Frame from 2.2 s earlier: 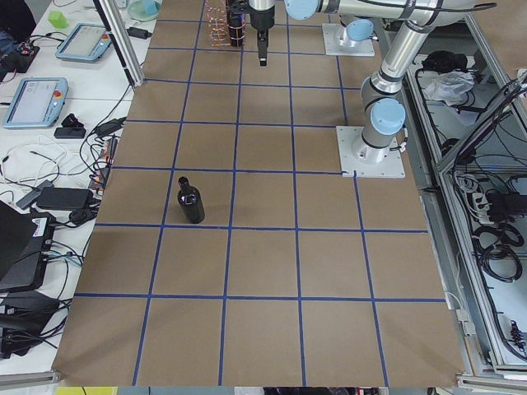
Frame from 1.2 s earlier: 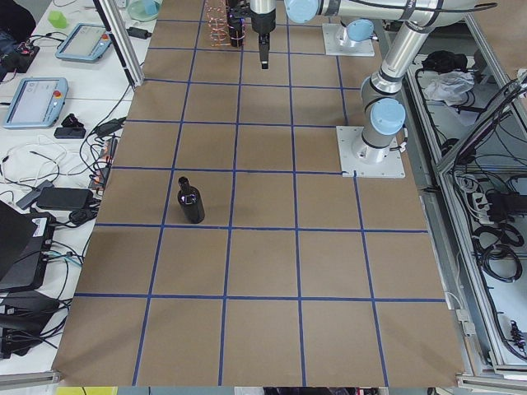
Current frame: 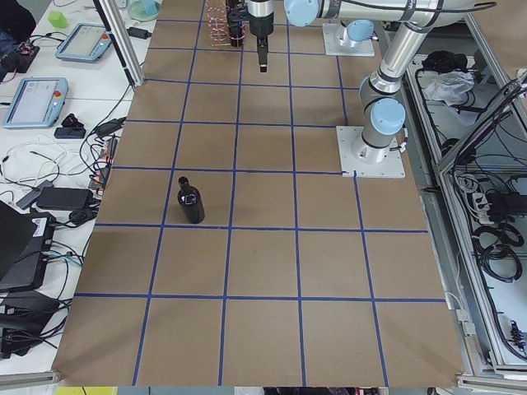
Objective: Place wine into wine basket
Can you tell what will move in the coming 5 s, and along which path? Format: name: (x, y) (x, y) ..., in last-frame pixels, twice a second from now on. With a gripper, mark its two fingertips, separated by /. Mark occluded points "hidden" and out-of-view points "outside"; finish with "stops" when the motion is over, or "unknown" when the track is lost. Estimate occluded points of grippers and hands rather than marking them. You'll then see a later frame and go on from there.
dark wine bottle: (191, 202) (191, 202) (191, 202) (191, 202) (191, 202) (191, 202) (191, 202) (191, 202) (192, 202) (194, 184) (197, 157)
robot's left gripper: (264, 73)/(263, 57) (249, 94)/(249, 77) (226, 128)/(230, 108) (208, 163)/(213, 142) (194, 187)/(200, 165) (184, 194)/(190, 171) (179, 199)/(186, 177) (180, 198)/(186, 180) (184, 194)/(187, 185) (186, 190)/(188, 182) (185, 158)/(187, 150)

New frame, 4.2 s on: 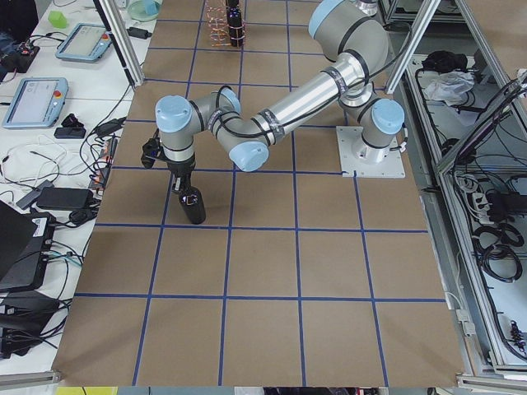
dark wine bottle: (192, 202) (195, 175) (198, 148) (212, 124) (237, 104) (248, 100) (257, 98) (260, 98) stops
robot's left gripper: (185, 193)/(187, 185) (186, 184)/(189, 175) (187, 142)/(189, 135) (208, 105)/(209, 98) (233, 89)/(234, 83) (250, 82)/(251, 77) (254, 83)/(254, 78) (255, 85)/(256, 79) (256, 85)/(256, 78) (249, 79)/(249, 63) (234, 83)/(231, 66)

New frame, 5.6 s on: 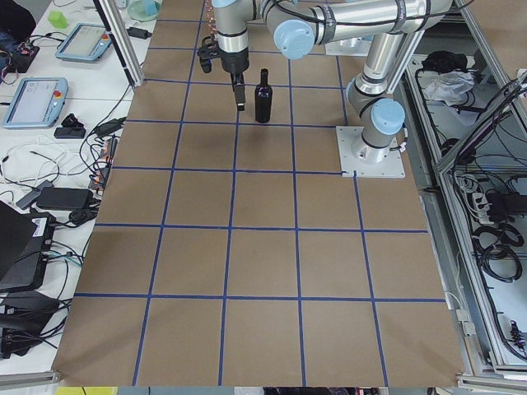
dark wine bottle: (263, 100) (263, 100) (263, 100) (263, 100) (263, 100) (263, 100) (263, 100) (263, 101) (261, 76) (259, 43) (260, 16)
robot's left gripper: (241, 110)/(238, 93) (246, 115)/(245, 97) (248, 114)/(247, 97) (250, 113)/(248, 96) (252, 112)/(250, 95) (252, 113)/(251, 95) (253, 113)/(252, 95) (254, 112)/(254, 95) (254, 111)/(253, 94) (250, 100)/(248, 82) (243, 85)/(242, 68)
robot's right gripper: (259, 12)/(262, 0) (263, 43)/(266, 31) (269, 58)/(272, 46) (272, 68)/(277, 57) (268, 77)/(273, 66) (265, 81)/(268, 71) (265, 81)/(267, 74) (265, 80)/(266, 76) (261, 70)/(262, 66) (260, 29)/(260, 24) outside

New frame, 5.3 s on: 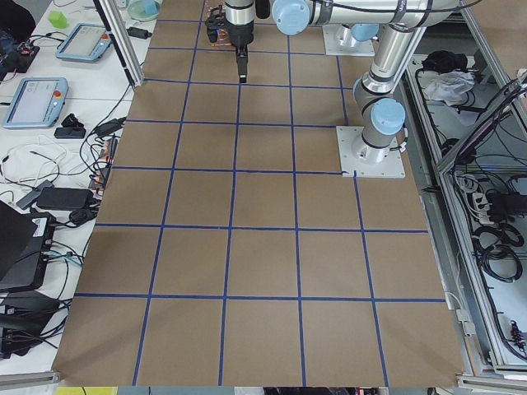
robot's left gripper: (243, 83)/(242, 66) (246, 80)/(246, 63) (249, 77)/(249, 61) stops

